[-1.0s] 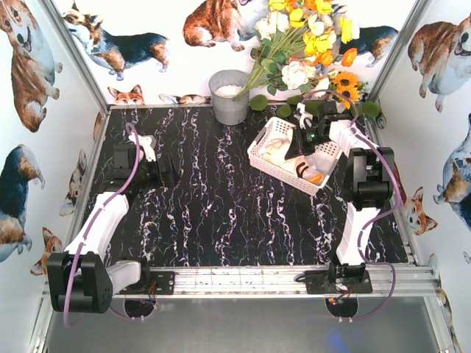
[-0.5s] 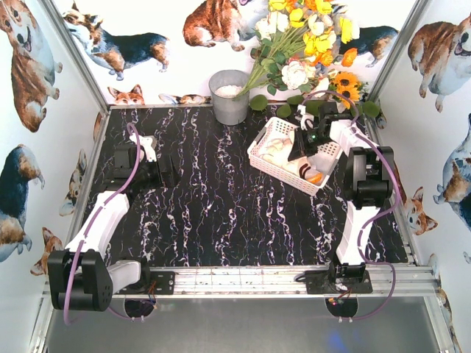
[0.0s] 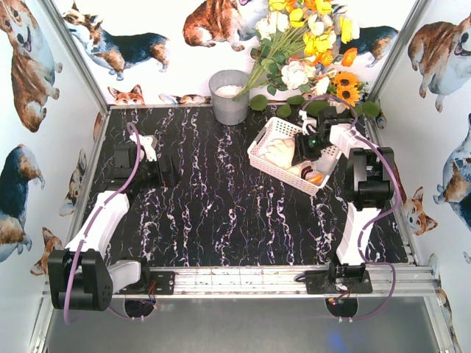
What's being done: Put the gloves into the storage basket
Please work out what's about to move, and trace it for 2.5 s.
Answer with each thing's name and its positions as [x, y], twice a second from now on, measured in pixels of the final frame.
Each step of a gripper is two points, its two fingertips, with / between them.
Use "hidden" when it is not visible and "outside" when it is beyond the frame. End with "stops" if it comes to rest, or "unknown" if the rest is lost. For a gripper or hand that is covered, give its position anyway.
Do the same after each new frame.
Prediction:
robot's left gripper: [159, 179]/[181, 177] [160, 176]/[181, 175] [159, 175]/[181, 175] [159, 175]/[181, 175] [142, 164]/[166, 159] [125, 187]/[149, 179]
robot's right gripper: [293, 163]/[297, 163] [303, 159]/[312, 158] [299, 166]/[304, 166] [307, 172]/[311, 173] [321, 161]/[340, 164] [328, 183]/[350, 189]

